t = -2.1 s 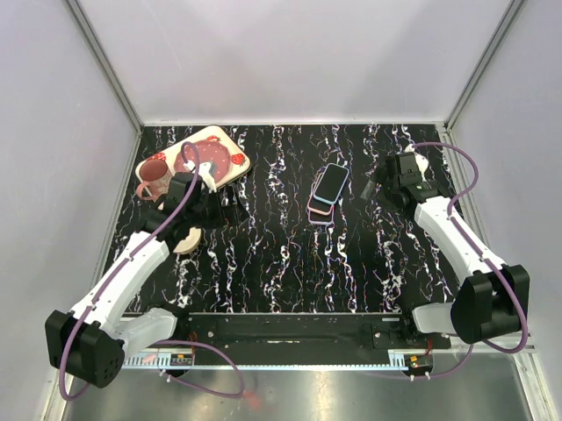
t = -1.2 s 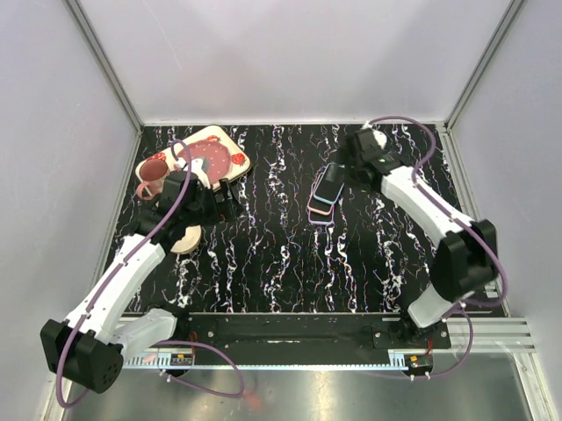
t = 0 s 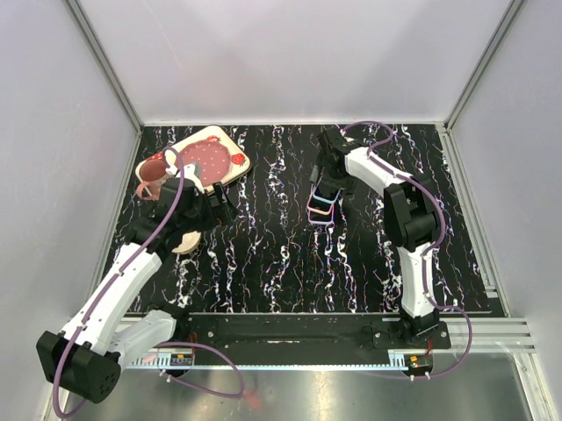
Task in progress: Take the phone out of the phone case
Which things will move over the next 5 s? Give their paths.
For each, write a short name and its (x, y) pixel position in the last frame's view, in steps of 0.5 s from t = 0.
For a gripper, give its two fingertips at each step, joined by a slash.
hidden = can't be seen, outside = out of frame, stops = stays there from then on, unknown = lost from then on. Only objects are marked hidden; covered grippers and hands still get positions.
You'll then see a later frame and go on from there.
black-screened purple phone: (331, 183) (331, 183) (334, 188) (321, 192) (289, 219) (287, 224) (278, 217) (277, 214) (274, 213) (268, 206) (259, 182)
light blue phone case: (331, 183) (331, 183) (334, 188) (321, 192) (289, 219) (287, 224) (278, 217) (277, 214) (274, 213) (268, 206) (259, 182)
robot's left gripper: (209, 219)/(237, 211) (209, 219)/(237, 211) (210, 219)/(237, 212) (205, 222)/(232, 214) (196, 224)/(221, 210) (225, 231)/(242, 213) (251, 225)/(264, 208) (263, 217)/(275, 201) (274, 212)/(279, 206) (262, 195)/(263, 194) (257, 168)/(257, 167)
robot's right gripper: (319, 185)/(344, 193) (318, 187)/(343, 194) (326, 194)/(345, 200) (311, 193)/(330, 197) (281, 228)/(299, 226) (280, 236)/(298, 235) (271, 225)/(288, 225) (270, 224)/(287, 223) (271, 226)/(288, 226) (276, 208)/(298, 206) (289, 197)/(298, 203)

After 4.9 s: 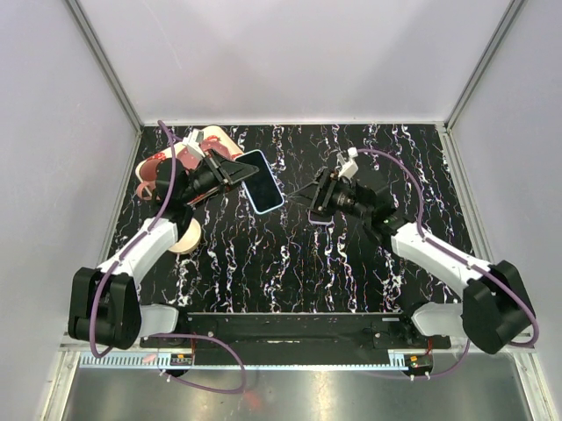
black-screened purple phone: (259, 182) (259, 182) (259, 179) (257, 177) (256, 177) (254, 175) (250, 162) (247, 152) (245, 146) stops
light blue phone case: (259, 182) (259, 182) (259, 179) (257, 177) (256, 177) (254, 175) (250, 162) (247, 152) (245, 146) stops
robot's left gripper: (257, 169)/(257, 168) (257, 168)/(257, 167) (258, 166)/(258, 165) (256, 164)/(256, 163) (253, 164)/(254, 163) (252, 162)/(252, 161) (247, 152)/(247, 150) (242, 138)/(242, 137) (240, 129)/(239, 128) stops
robot's right gripper: (288, 197)/(298, 202) (286, 190)/(288, 195) (282, 197)/(282, 198) (281, 194)/(281, 195) (276, 194)/(276, 195) (275, 191)/(275, 191) (275, 179)/(275, 179) (273, 165)/(273, 165) (272, 159)/(272, 159) stops

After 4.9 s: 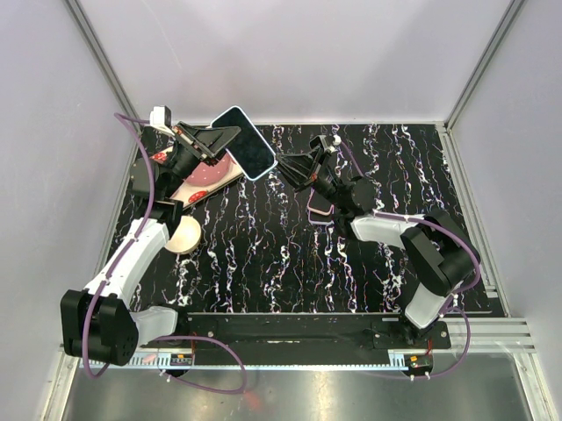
black-screened purple phone: (244, 143) (245, 141) (236, 132) (219, 140) (257, 176) (268, 197) stops
light blue phone case: (244, 143) (245, 141) (236, 132) (219, 140) (257, 176) (268, 197) stops
robot's left gripper: (239, 127)/(239, 126) (241, 124)/(240, 123) (233, 116)/(232, 115) (211, 113)/(210, 113) (257, 159)/(257, 158) (273, 182)/(273, 181) stops
robot's right gripper: (272, 159)/(272, 159) (274, 160)/(274, 160) (271, 164)/(271, 164) (271, 180)/(268, 187) (298, 160)/(299, 166) (288, 165)/(296, 174) (286, 157)/(285, 163) (286, 156)/(284, 161) (285, 158)/(282, 163) stops

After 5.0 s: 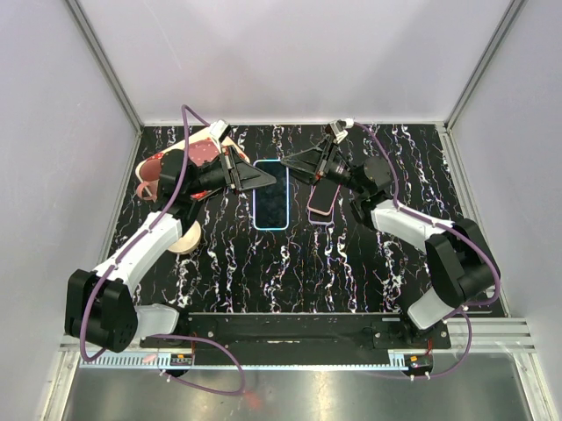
black-screened purple phone: (270, 195) (270, 191) (270, 184) (271, 177) (272, 174) (273, 170) (276, 174) (275, 168) (269, 167) (259, 166) (256, 163)
light blue phone case: (270, 195) (270, 191) (270, 184) (271, 177) (272, 174) (273, 170) (276, 174) (275, 168) (269, 167) (259, 166) (256, 163)
robot's left gripper: (276, 179)/(276, 178) (276, 177)/(276, 177) (276, 168)/(276, 168) (278, 160)/(278, 160) (279, 156)/(279, 156) (280, 151)/(280, 150) (284, 156)/(284, 156) (282, 148)/(282, 148) (279, 148)/(279, 148) (278, 146)/(278, 146) (273, 141)/(272, 141)
robot's right gripper: (281, 160)/(279, 164) (278, 159)/(278, 159) (279, 151)/(279, 151) (281, 143)/(281, 143) (282, 139)/(282, 139) (282, 133)/(282, 133) (289, 141)/(289, 141) (290, 134)/(290, 135) (287, 147)/(287, 149) (278, 170)/(280, 170) (273, 161)/(273, 163)

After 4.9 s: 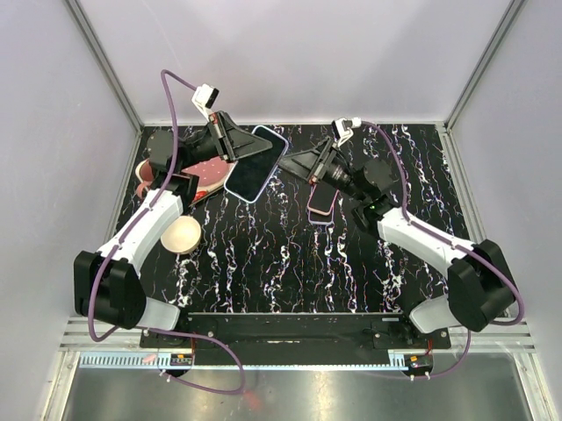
black-screened purple phone: (256, 164) (250, 151) (258, 168) (267, 185) (278, 189) (285, 194) (284, 190) (283, 182) (283, 175) (281, 167) (279, 171)
light blue phone case: (256, 164) (250, 151) (258, 168) (267, 185) (278, 189) (285, 194) (284, 190) (284, 182) (284, 176) (282, 168) (280, 171)
robot's left gripper: (273, 142)/(273, 142) (264, 127)/(264, 126) (265, 132)/(265, 131) (279, 142)/(276, 137) (273, 149)/(274, 142) (266, 178)/(275, 173) (279, 197)/(282, 195) (282, 189)/(282, 189) (282, 181)/(282, 180) (282, 174)/(282, 174) (283, 177)/(283, 176)
robot's right gripper: (273, 162)/(274, 164) (265, 144)/(265, 146) (266, 151)/(266, 151) (285, 183)/(285, 183) (299, 189)/(299, 189) (305, 191)/(305, 191) (303, 187)/(303, 187) (301, 179)/(304, 182) (297, 168)/(299, 170) (293, 159)/(295, 163) (283, 155)/(286, 159)

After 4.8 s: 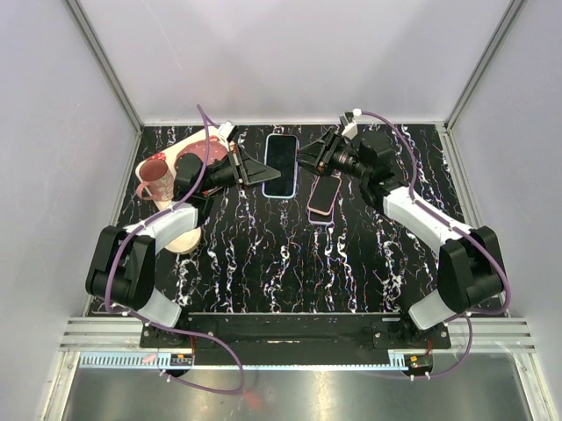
black-screened purple phone: (280, 166) (276, 182) (281, 198) (297, 206) (301, 223) (300, 243) (300, 250) stops
light blue phone case: (281, 167) (277, 182) (282, 199) (300, 207) (305, 224) (304, 244) (305, 250) stops
robot's left gripper: (283, 175)/(283, 174) (285, 181)/(284, 181) (295, 195)/(296, 190) (286, 194)/(290, 189) (261, 199)/(276, 189) (252, 208)/(270, 195) (253, 219)/(270, 205) (260, 227)/(277, 215) (272, 237)/(289, 224) (278, 239)/(295, 228) (285, 236)/(295, 231)
robot's right gripper: (287, 156)/(290, 161) (283, 158)/(283, 158) (288, 185)/(288, 185) (307, 194)/(307, 194) (311, 203)/(311, 203) (308, 230)/(312, 230) (303, 237)/(309, 237) (300, 238)/(305, 238) stops

